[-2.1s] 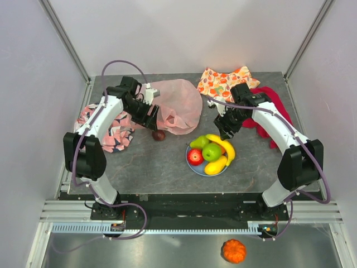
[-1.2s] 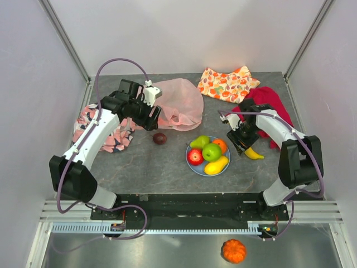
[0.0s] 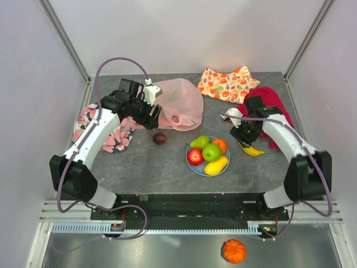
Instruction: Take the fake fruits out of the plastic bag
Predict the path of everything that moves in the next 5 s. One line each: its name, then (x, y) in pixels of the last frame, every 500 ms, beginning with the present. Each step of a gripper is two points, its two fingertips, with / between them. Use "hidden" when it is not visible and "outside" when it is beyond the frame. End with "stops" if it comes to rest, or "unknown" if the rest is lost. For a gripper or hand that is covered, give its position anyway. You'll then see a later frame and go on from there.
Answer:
yellow banana: (249, 148) (247, 147) (222, 145) (210, 153) (206, 157) (216, 166) (220, 169) (219, 168) (223, 175) (223, 180) (221, 181)
robot's left gripper: (148, 118)/(158, 126) (146, 117)/(157, 125) (146, 117)/(157, 124) (142, 115)/(153, 123) (139, 119)/(150, 126) (140, 120)/(151, 127) (140, 120)/(151, 128) (141, 121)/(152, 128) stops
robot's right gripper: (242, 146)/(248, 138) (244, 148)/(246, 145) (231, 133)/(231, 131) (216, 160)/(216, 158) (212, 157)/(211, 155) (220, 169)/(220, 167) (221, 172)/(220, 170) (219, 169)/(217, 165) (221, 174)/(218, 163) (225, 177)/(222, 166) (235, 188)/(231, 178)

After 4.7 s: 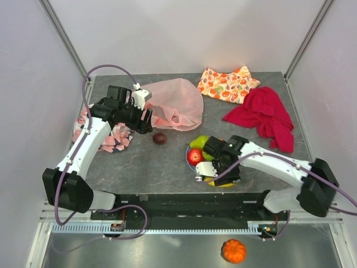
yellow banana: (222, 181) (220, 181) (215, 180) (204, 179) (202, 190) (200, 190) (202, 190) (208, 183) (213, 175) (213, 164) (212, 159)
blue plate: (208, 156) (208, 156) (208, 156) (208, 156) (208, 156) (208, 156) (208, 156) (207, 151) (206, 148) stops
red apple: (195, 157) (195, 157) (195, 157) (195, 157) (195, 157) (195, 157) (195, 157) (195, 153) hidden (194, 149) (194, 149)
green apple: (211, 152) (211, 152) (211, 152) (211, 152) (211, 152) (211, 152) (211, 152) (210, 143) (210, 142) hidden hidden
green pear: (199, 142) (199, 142) (199, 142) (199, 142) (199, 142) (199, 142) (199, 142) (197, 138) (195, 136) stops
orange: (219, 146) (219, 146) (219, 146) hidden hidden (219, 146) (219, 146) (216, 138) (214, 135) stops
robot's left gripper: (141, 123)/(152, 130) (141, 124)/(152, 130) (141, 125)/(152, 131) (141, 125)/(152, 131) (141, 125)/(152, 131) (135, 121)/(149, 127) (126, 118)/(141, 124) (128, 118)/(142, 123) (131, 117)/(145, 122) stops
robot's right gripper: (233, 183)/(229, 171) (232, 184)/(230, 179) (230, 185)/(229, 180) (219, 169)/(218, 167) (220, 173)/(217, 167) (208, 193)/(205, 182) (199, 196)/(198, 188) (205, 184)/(204, 181) (210, 177)/(210, 173) (211, 164)/(210, 161) (212, 165)/(209, 154)

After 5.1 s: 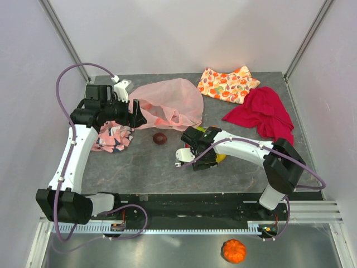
dark red plum: (160, 138) (160, 138) (160, 138) (160, 138) (161, 139) (184, 146) (206, 159) hidden hidden hidden (198, 166)
robot's left gripper: (133, 116)/(146, 121) (138, 135)/(151, 145) (149, 138)/(161, 148) (155, 129)/(164, 142) (157, 134)/(163, 142) (182, 140)/(185, 148) (205, 154)/(210, 163) (207, 148)/(213, 158) (206, 146)/(213, 157) (205, 145)/(213, 158) (195, 142)/(205, 157)
robot's right gripper: (212, 165)/(209, 152) (213, 157)/(211, 140) (218, 124)/(229, 109) (223, 119)/(236, 105) (223, 120)/(235, 106) (228, 119)/(241, 107) (231, 117)/(245, 105) (233, 119)/(249, 108) (234, 120)/(250, 109) (234, 120)/(250, 109) (232, 123)/(247, 111)

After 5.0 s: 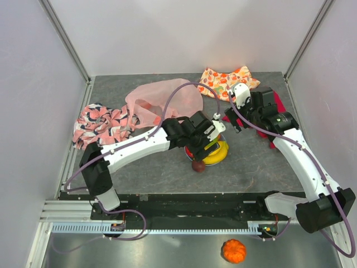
dark red plum: (199, 165) (175, 195) (177, 196) (177, 197) (176, 197) (180, 180) (179, 166) (168, 174) (178, 182) (192, 178) (196, 171)
robot's left gripper: (195, 142)/(205, 157) (157, 113)/(171, 121) (135, 102)/(152, 108) (121, 104)/(139, 108) (122, 105)/(139, 108) (126, 105)/(143, 108) (128, 104)/(144, 106) (128, 104)/(144, 106) (124, 103)/(141, 105) (124, 106)/(140, 107) (125, 106)/(141, 108)
robot's right gripper: (232, 123)/(247, 111) (205, 153)/(210, 137) (178, 189)/(175, 173) (177, 198)/(173, 183) (176, 198)/(174, 191) (182, 176)/(182, 175) (205, 152)/(204, 151) (179, 164)/(177, 151) (170, 184)/(167, 172) (185, 185)/(182, 173) (192, 180)/(188, 170)

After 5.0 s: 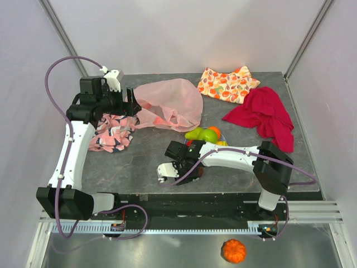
dark red plum: (196, 171) hidden hidden hidden hidden hidden hidden (188, 178) hidden hidden hidden
robot's left gripper: (125, 106)/(141, 108) (125, 106)/(141, 108) (128, 107)/(143, 108) (129, 106)/(144, 107) (129, 106)/(144, 107) (129, 106)/(144, 107) (127, 99)/(143, 101) (123, 97)/(140, 99) (123, 108)/(140, 110) stops
robot's right gripper: (192, 180)/(188, 170) (201, 178)/(197, 170) (203, 164)/(199, 154) (211, 160)/(208, 150) (213, 161)/(208, 147) (213, 161)/(207, 145) (209, 153)/(202, 133) (195, 159)/(192, 139) (194, 190)/(187, 173) (184, 184)/(178, 167) (175, 182)/(172, 165)

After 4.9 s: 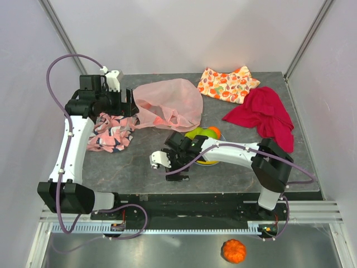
dark red plum: hidden hidden hidden hidden hidden hidden hidden (199, 165) (191, 194) stops
robot's left gripper: (121, 108)/(138, 110) (122, 108)/(139, 110) (124, 104)/(140, 106) (125, 103)/(141, 104) (126, 103)/(141, 104) (126, 103)/(142, 104) (127, 103)/(143, 104) (128, 98)/(143, 100) (129, 97)/(144, 98) (130, 112)/(145, 113) (127, 109)/(142, 112)
robot's right gripper: (177, 181)/(173, 163) (173, 177)/(172, 167) (186, 164)/(186, 151) (210, 157)/(211, 144) (209, 157)/(209, 144) (208, 159)/(209, 144) (207, 159)/(208, 142) (204, 147)/(206, 128) (195, 161)/(194, 142) (196, 191)/(191, 175) (190, 204)/(188, 187)

